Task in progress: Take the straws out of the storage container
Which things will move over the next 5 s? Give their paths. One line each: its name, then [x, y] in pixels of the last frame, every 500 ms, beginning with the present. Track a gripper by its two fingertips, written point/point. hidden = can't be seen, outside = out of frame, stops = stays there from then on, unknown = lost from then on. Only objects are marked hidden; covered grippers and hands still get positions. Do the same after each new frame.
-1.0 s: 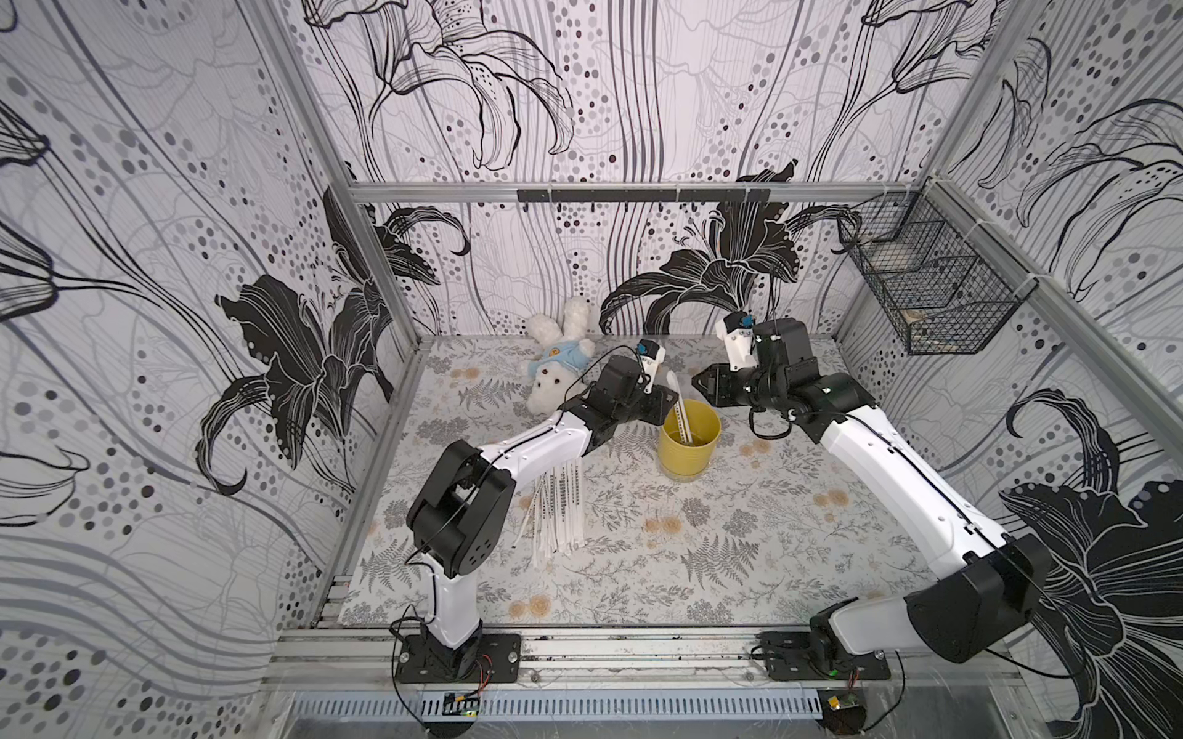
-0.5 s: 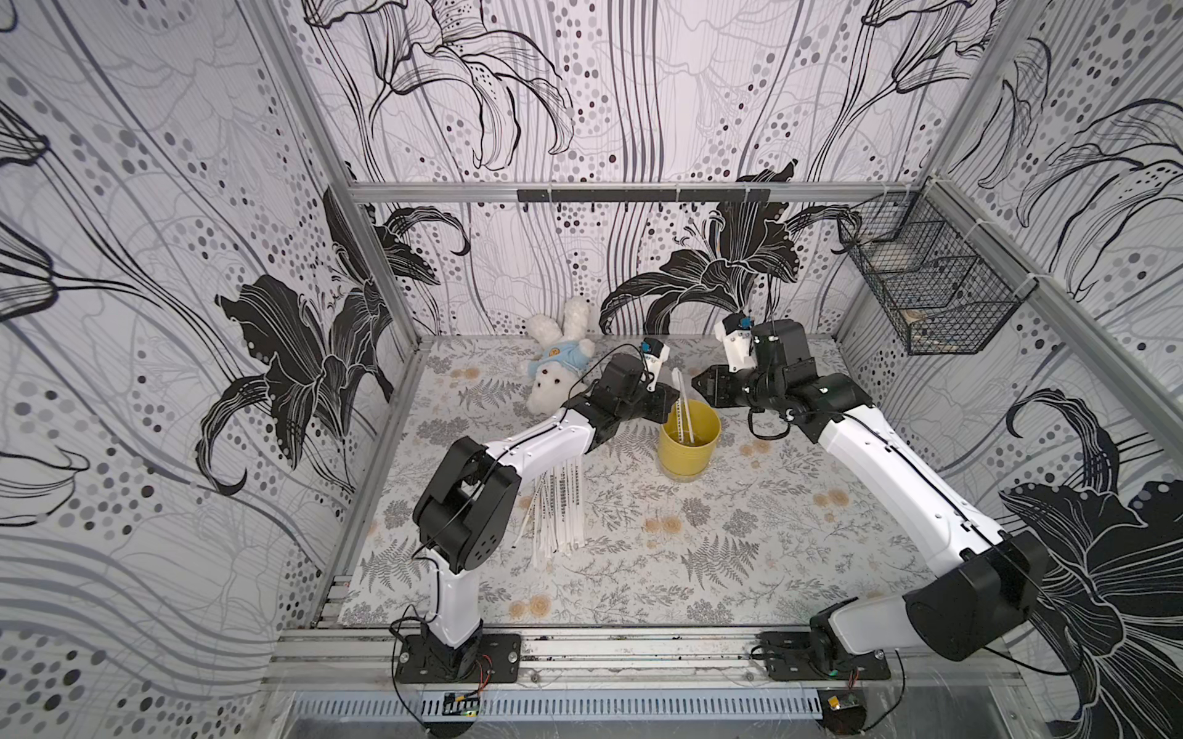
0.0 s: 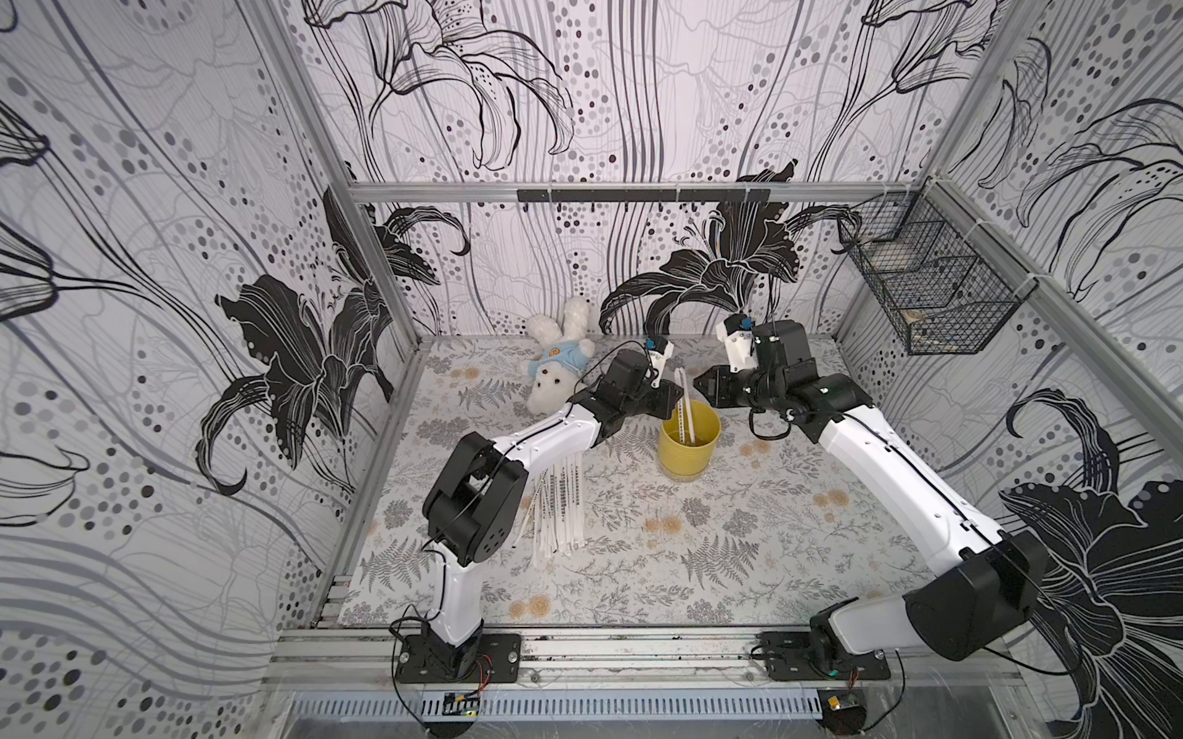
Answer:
white paper-wrapped straw: [680, 418] [677, 410] [665, 389] [619, 419] [555, 487] [539, 505] stops
robot's left gripper: [674, 388]/[680, 389] [675, 387]/[676, 387] [666, 359]/[667, 359] [607, 356]/[608, 357] [560, 448]/[561, 448] [548, 458]/[549, 458] [542, 455]/[549, 453] [544, 439]/[552, 437] [606, 416]/[615, 419] [636, 418]/[645, 422] [639, 413]/[648, 416]
robot's right gripper: [694, 380]/[701, 380] [696, 381]/[702, 381] [696, 379]/[703, 378] [645, 402]/[655, 397] [622, 426]/[631, 420] [618, 435]/[627, 430] [618, 439]/[628, 434] [633, 421]/[645, 416] [683, 389]/[700, 386] [672, 391]/[684, 388] [684, 387]/[686, 386]

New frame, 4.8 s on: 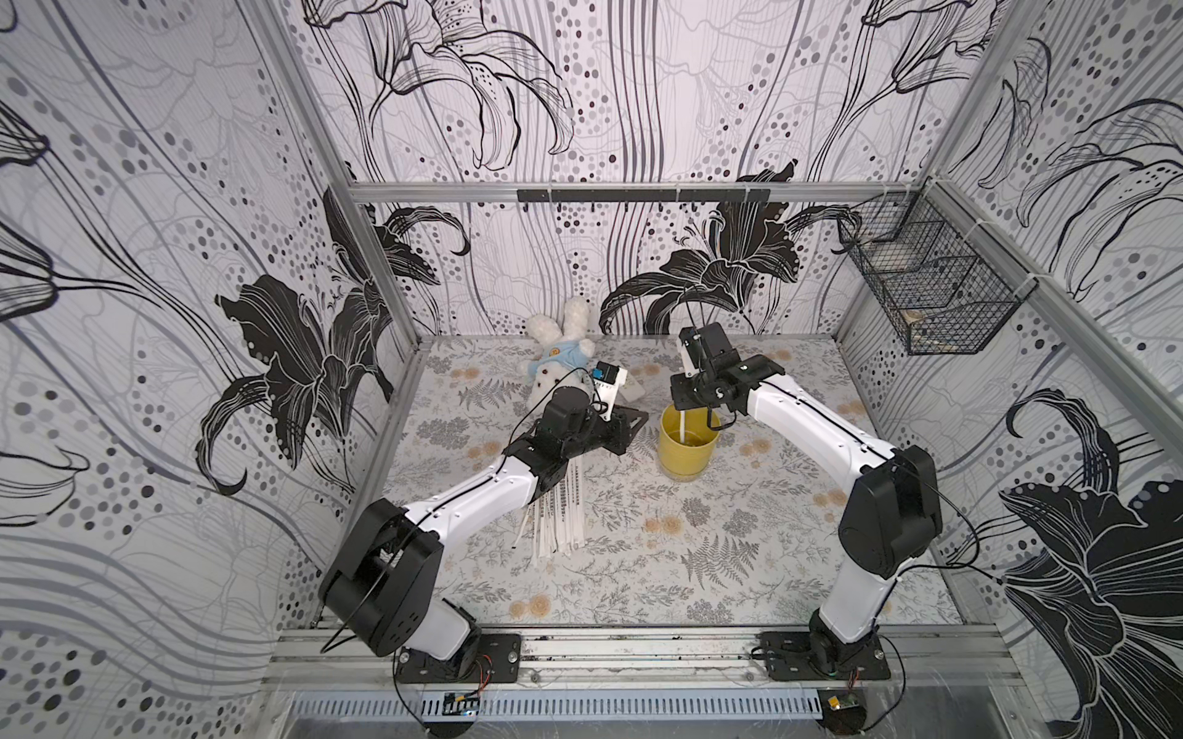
white paper-wrapped straw: [682, 416] [689, 395] [664, 394] [607, 449] [562, 494] stops
robot's left gripper: [639, 413]/[648, 416] [638, 406]/[647, 410] [599, 402]/[609, 406] [544, 446]/[556, 447] [531, 457]/[542, 457] [534, 451]/[545, 451] [541, 446]/[552, 446] [545, 443]/[555, 443] [500, 417]/[509, 416] [483, 432]/[492, 431] [476, 434]/[495, 433]
robot's right gripper: [679, 389]/[682, 388] [688, 367]/[689, 367] [667, 363]/[667, 363] [578, 433]/[579, 433] [556, 439]/[558, 439] [555, 450]/[562, 450] [552, 450]/[564, 450] [552, 451]/[567, 450] [738, 385]/[760, 389] [784, 411]/[810, 417] [772, 435]/[799, 435]

